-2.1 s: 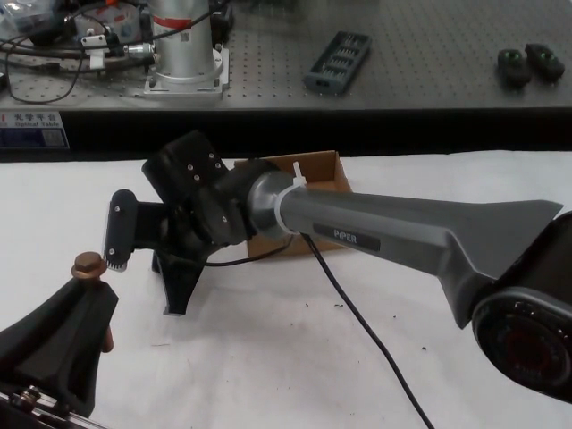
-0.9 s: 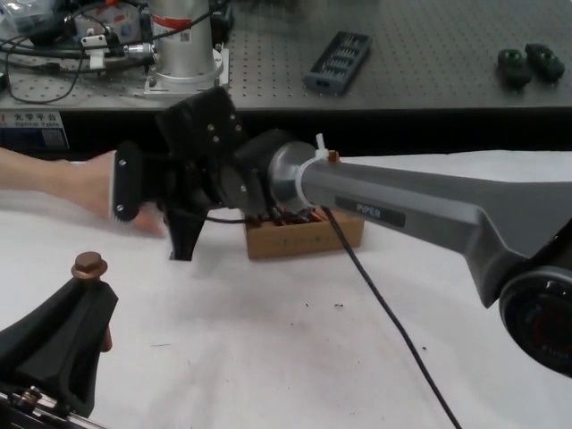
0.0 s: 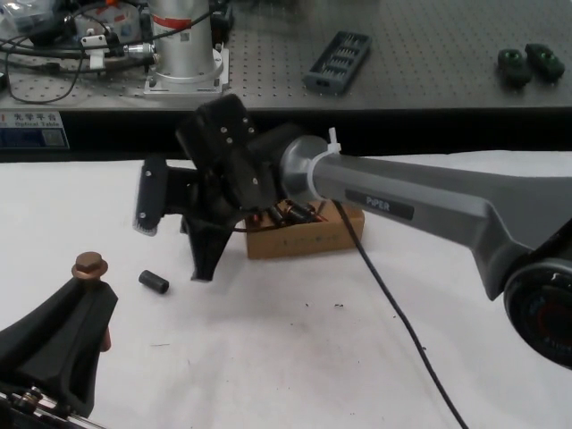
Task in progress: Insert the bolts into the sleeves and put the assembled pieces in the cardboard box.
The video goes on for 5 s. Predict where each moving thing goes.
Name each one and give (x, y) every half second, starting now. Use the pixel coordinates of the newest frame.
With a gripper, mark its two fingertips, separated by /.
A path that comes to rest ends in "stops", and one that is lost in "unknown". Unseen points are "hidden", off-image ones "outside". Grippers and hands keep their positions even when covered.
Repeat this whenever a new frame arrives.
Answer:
copper bolt: (97, 301) (97, 301) (97, 301) (110, 306) (124, 311) (138, 315) (139, 316) (141, 317) (147, 322) (170, 339) (170, 339)
left gripper: (84, 282)/(108, 291) (84, 282)/(108, 291) (84, 282)/(108, 291) (98, 287)/(122, 298) (112, 291)/(137, 304) (126, 296)/(151, 310) (128, 296)/(153, 311) (129, 297)/(154, 312) (135, 301)/(160, 317) (159, 319)/(184, 338) (159, 319)/(184, 338)
right gripper: (202, 278)/(189, 233) (165, 299)/(159, 255) (158, 285)/(153, 245) (160, 286)/(150, 251) (162, 287)/(148, 257) (164, 288)/(146, 264) (187, 284)/(178, 266) (211, 281)/(210, 268) (243, 290)/(248, 282) (304, 351)/(308, 340) (312, 374)/(331, 354)

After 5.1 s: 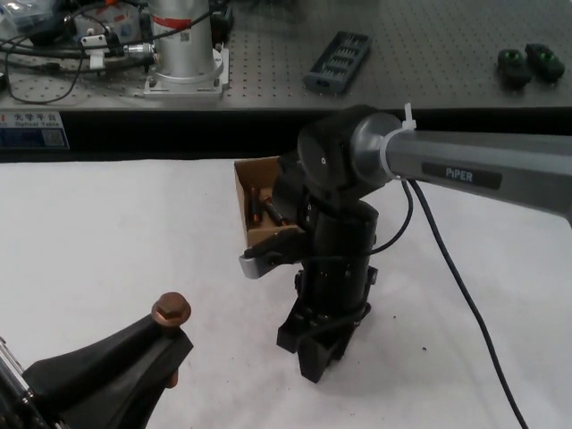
copper bolt: (170, 339) (170, 339) (170, 339) (170, 339) (169, 338) (158, 324) (228, 306) (268, 302) (277, 309) (296, 319) (309, 325)
black sleeve: hidden hidden hidden hidden (374, 256) (389, 289) (361, 337) (333, 365) (323, 383) (313, 399) (305, 406)
left gripper: (159, 319)/(184, 338) (159, 319)/(184, 338) (159, 319)/(184, 338) (159, 319)/(184, 338) (158, 318)/(183, 336) (144, 305)/(171, 321) (218, 285)/(241, 302) (259, 281)/(280, 297) (267, 288)/(288, 302) (286, 297)/(307, 314) (300, 304)/(320, 322)
right gripper: (314, 378)/(335, 357) (320, 373)/(336, 357) (323, 358)/(333, 346) (326, 311)/(336, 299) (354, 291)/(365, 272) (376, 313)/(389, 291) (350, 359)/(362, 336) (324, 388)/(335, 363) (315, 407)/(325, 379) (307, 421)/(316, 394) (301, 427)/(308, 402)

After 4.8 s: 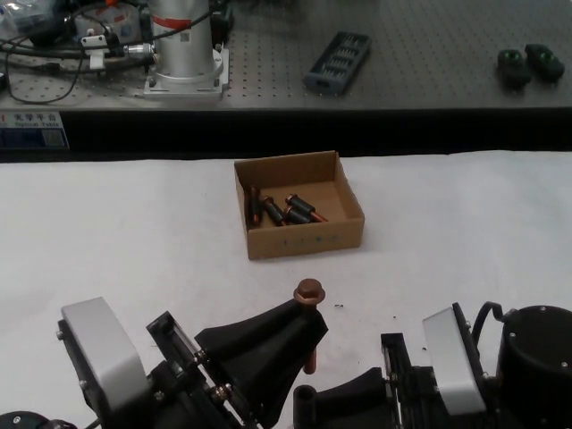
copper bolt: (309, 325) (307, 325) (260, 251) (283, 270) (281, 279) (280, 287) (284, 291) (287, 297) (290, 304) (292, 312) (298, 314)
black sleeve: (305, 407) (305, 406) (303, 331) (282, 337) (283, 338) (285, 340) (286, 346) (287, 350) (288, 349) (290, 348) (294, 346)
left gripper: (300, 304)/(321, 322) (299, 304)/(319, 322) (250, 232)/(269, 247) (278, 249)/(293, 263) (275, 258)/(290, 272) (274, 265)/(289, 281) (278, 270)/(293, 286) (282, 276)/(296, 292) (284, 283)/(298, 300) (286, 290)/(299, 307) (292, 293)/(304, 311)
right gripper: (301, 427)/(308, 402) (301, 427)/(308, 401) (298, 357)/(304, 332) (281, 363)/(285, 338) (282, 364)/(286, 338) (283, 366)/(286, 340) (285, 373)/(287, 346) (286, 376)/(288, 349) (287, 375)/(289, 347) (288, 373)/(290, 346) (291, 371)/(293, 345)

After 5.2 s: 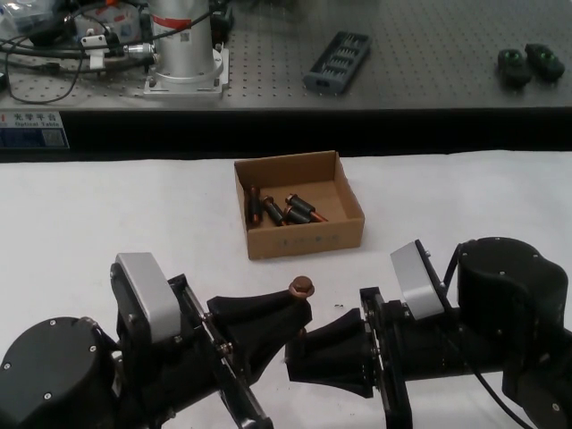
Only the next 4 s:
copper bolt: (300, 315) (298, 304) (296, 290) (306, 294) (318, 285) (346, 224) (388, 152) (385, 109) (328, 153)
black sleeve: (296, 346) (296, 334) (296, 322) (306, 304) (319, 278) (347, 216) (388, 142) (384, 100) (327, 148)
left gripper: (295, 294)/(307, 312) (292, 282)/(304, 299) (289, 268)/(303, 284) (281, 282)/(310, 315) (263, 289)/(298, 329) (187, 261)/(200, 271) (77, 223)/(96, 232) (135, 309)/(147, 321) (95, 322)/(107, 331)
right gripper: (292, 370)/(294, 345) (292, 359)/(294, 334) (292, 349)/(295, 323) (302, 329)/(305, 305) (314, 301)/(319, 279) (339, 235)/(347, 220) (374, 162)/(385, 151) (362, 119)/(378, 107) (306, 151)/(327, 144)

